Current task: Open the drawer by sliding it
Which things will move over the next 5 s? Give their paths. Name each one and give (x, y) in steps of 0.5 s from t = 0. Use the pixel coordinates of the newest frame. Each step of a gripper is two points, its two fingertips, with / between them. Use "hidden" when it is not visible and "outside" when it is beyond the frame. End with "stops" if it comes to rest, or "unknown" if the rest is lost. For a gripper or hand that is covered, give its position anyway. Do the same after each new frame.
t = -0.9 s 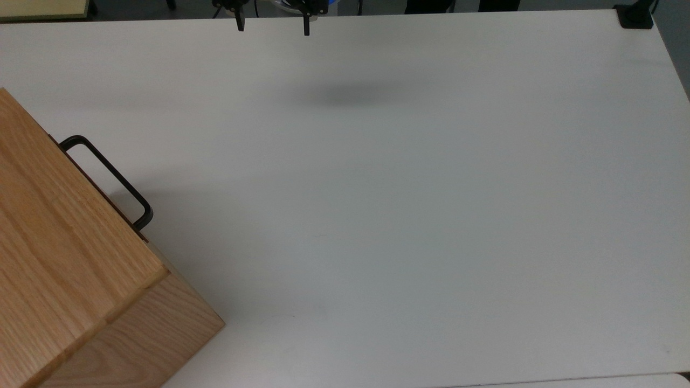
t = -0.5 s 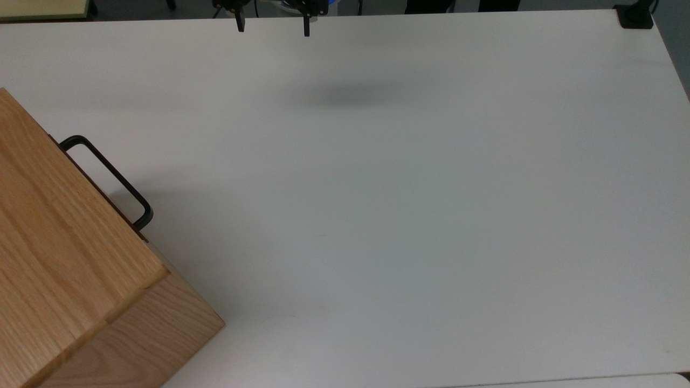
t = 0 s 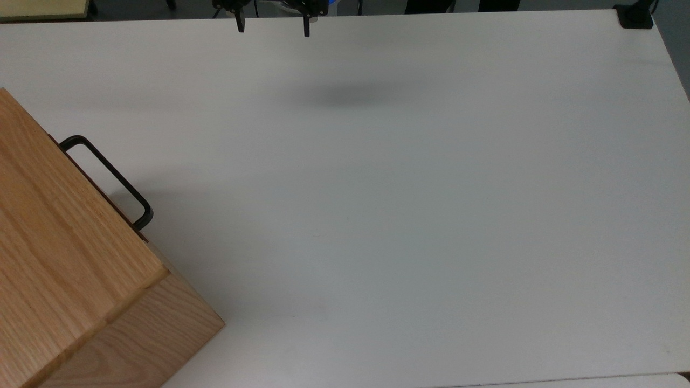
wooden drawer with black handle: (45, 240) (45, 240) (45, 240) (45, 240) (45, 240) (45, 240) (45, 240) (45, 240) (57, 232) (94, 208) (138, 183)
gripper: (246, 32)/(305, 36) (230, 38)/(292, 35) (160, 90)/(229, 87) (102, 112)/(171, 112) (102, 158)/(154, 154) (95, 171)/(129, 168) (96, 173)/(118, 170) (105, 175)/(115, 174) (110, 173)/(120, 172) (159, 145)/(167, 145) (200, 123)/(207, 123)

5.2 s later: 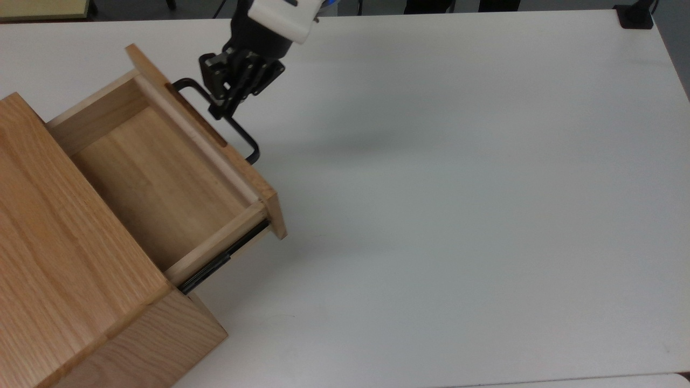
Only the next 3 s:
wooden drawer with black handle: (154, 175) (174, 165) stops
gripper: (216, 116)/(224, 115) (236, 109)/(243, 108) (231, 83)/(272, 82) (256, 58)/(313, 53) (277, 30)/(338, 32) (240, 21)/(299, 28) (244, 24)/(302, 28)

